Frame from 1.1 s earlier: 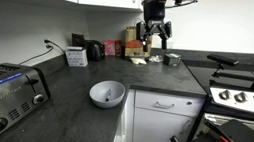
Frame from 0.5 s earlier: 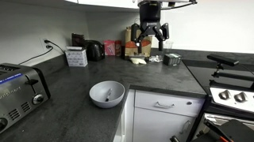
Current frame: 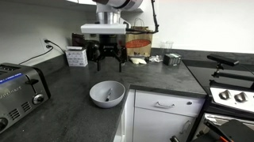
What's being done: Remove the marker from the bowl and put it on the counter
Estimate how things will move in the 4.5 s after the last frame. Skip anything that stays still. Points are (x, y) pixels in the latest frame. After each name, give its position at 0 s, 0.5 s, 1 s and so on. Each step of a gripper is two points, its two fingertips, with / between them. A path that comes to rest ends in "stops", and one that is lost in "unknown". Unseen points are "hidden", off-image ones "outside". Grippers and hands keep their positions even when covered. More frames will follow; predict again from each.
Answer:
black and white marker: (109, 95) (109, 95) (109, 95) (109, 95) (107, 95) (106, 89) (114, 76) (122, 69) (119, 73) (119, 77)
gripper: (119, 72)/(100, 71) (115, 86)/(99, 85) (114, 90)/(99, 89) (114, 95)/(102, 95) (109, 95)/(106, 95) (105, 91)/(102, 91) (118, 72)/(116, 72) (126, 70)/(125, 70) (120, 71)/(119, 70) (119, 70)/(112, 68)

